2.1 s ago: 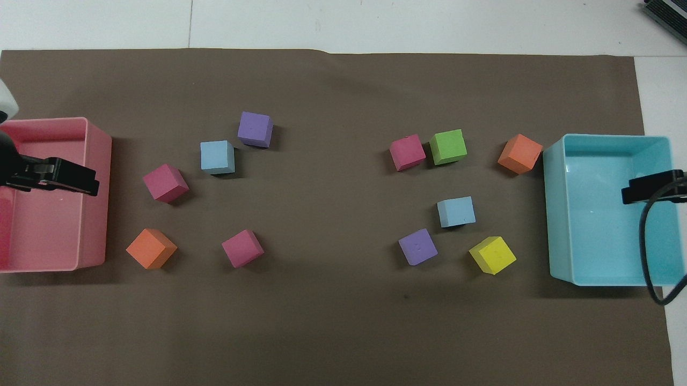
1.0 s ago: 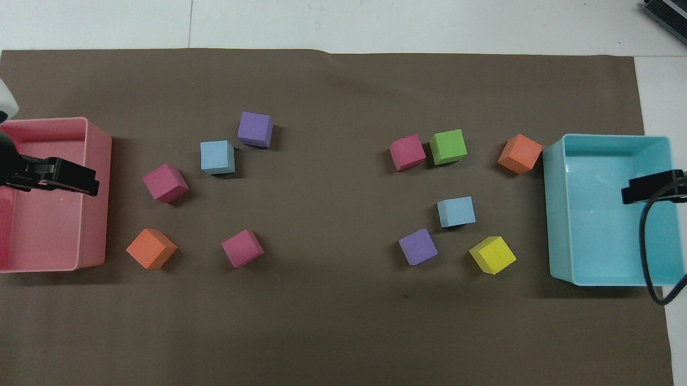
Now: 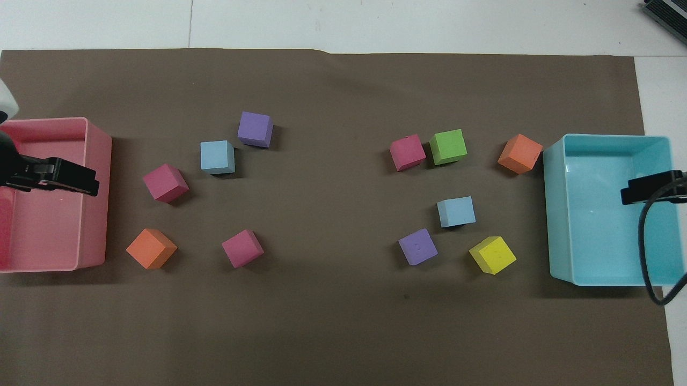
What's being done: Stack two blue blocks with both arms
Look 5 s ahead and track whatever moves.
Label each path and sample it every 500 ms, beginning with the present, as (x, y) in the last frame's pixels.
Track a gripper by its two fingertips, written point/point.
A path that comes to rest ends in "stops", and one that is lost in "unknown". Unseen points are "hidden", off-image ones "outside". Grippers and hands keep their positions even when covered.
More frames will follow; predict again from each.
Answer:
robot's right gripper: outside/(627, 196) outside/(626, 197) outside/(625, 198) (666, 187)/(603, 190) (593, 179)/(539, 186) (547, 188)/(499, 195) (502, 200)/(461, 212) (485, 205)/(448, 218) (473, 209)/(439, 221) (477, 210)/(444, 224) (470, 213)/(448, 222)

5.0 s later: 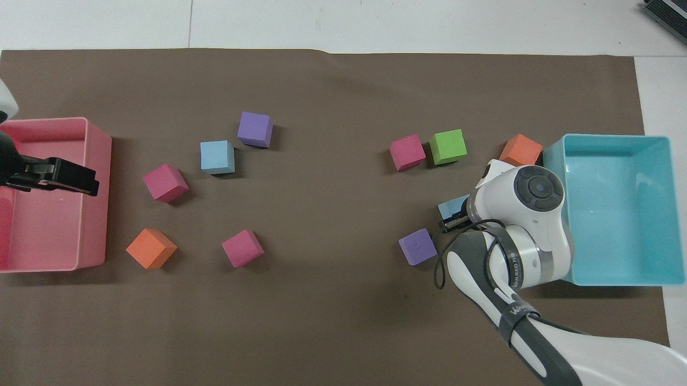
light blue block: (457, 211) (459, 199) (467, 192) (440, 189) (396, 192) hidden hidden hidden hidden hidden hidden
robot's left gripper: (88, 187)/(25, 184) (88, 187)/(25, 184) (88, 188)/(25, 185) (79, 187)/(16, 185) (80, 187)/(16, 185) (80, 187)/(16, 185) (79, 177)/(15, 176) (83, 163)/(20, 161) (96, 153)/(36, 151) (100, 152)/(41, 149) (112, 135)/(54, 131)
robot's right gripper: (470, 213)/(449, 222) (473, 202)/(450, 210) (483, 197)/(457, 202) (433, 199)/(407, 202) (391, 201)/(365, 203) (378, 189)/(353, 190) (355, 199)/(331, 200) (352, 204)/(328, 205) (351, 212)/(328, 214) (353, 211)/(325, 215) (361, 193)/(320, 196)

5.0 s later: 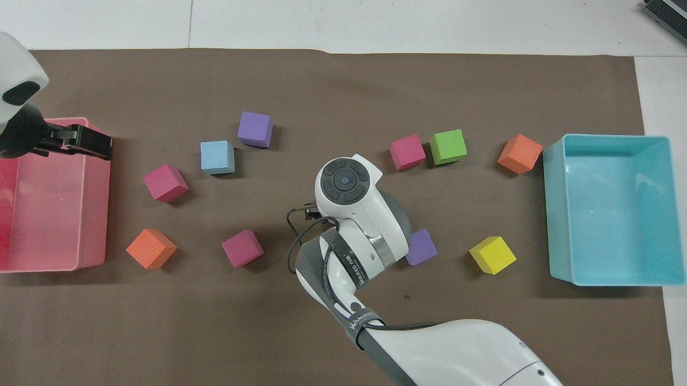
light blue block: (217, 158) (217, 158) (217, 158) (217, 158) (217, 158) (217, 158) (217, 158) (218, 162) (218, 161) (246, 171) hidden
robot's left gripper: (110, 137)/(53, 134) (153, 126)/(100, 123) (216, 134)/(174, 135) (223, 149)/(184, 149) (234, 149)/(196, 150) (233, 151)/(197, 153) (229, 155)/(204, 155) (227, 159)/(204, 160) (234, 161)/(209, 163) (285, 180)/(260, 181) (322, 194)/(297, 194)
robot's right gripper: (360, 195)/(320, 198) (387, 185)/(343, 182) (409, 173)/(373, 175) (387, 187)/(380, 187) (373, 192)/(373, 192) (365, 195)/(365, 195) stops

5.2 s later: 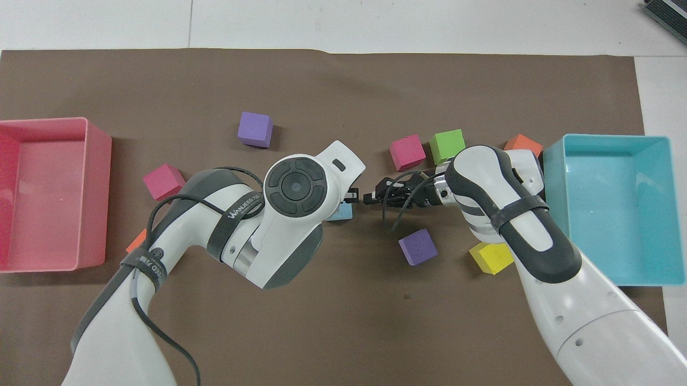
robot's left gripper: (333, 194)/(308, 195) (350, 197)/(325, 198) (350, 201)/(326, 202) (351, 203)/(326, 205) (350, 204)/(325, 206) stops

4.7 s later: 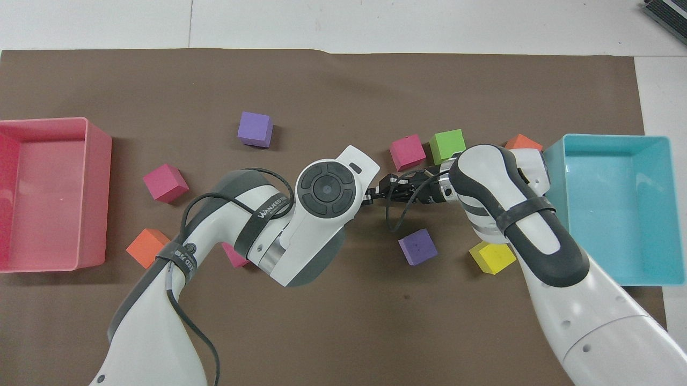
robot's left gripper: (348, 199)/(321, 203) (349, 199)/(321, 203) (354, 199)/(316, 204) (356, 196)/(315, 201) (325, 184)/(281, 192) (229, 189)/(178, 191) (144, 176)/(88, 176) (102, 154)/(42, 154) (94, 167)/(31, 164) (95, 184)/(31, 180) (96, 187)/(32, 182)
robot's right gripper: (369, 194)/(369, 194) (372, 188)/(371, 188) (374, 190)/(373, 190) (368, 190)/(368, 190) (366, 192)/(366, 192) (405, 182)/(403, 181) (485, 174)/(457, 178) (570, 159)/(525, 166) (643, 158)/(591, 161) outside/(637, 184) outside/(640, 198)

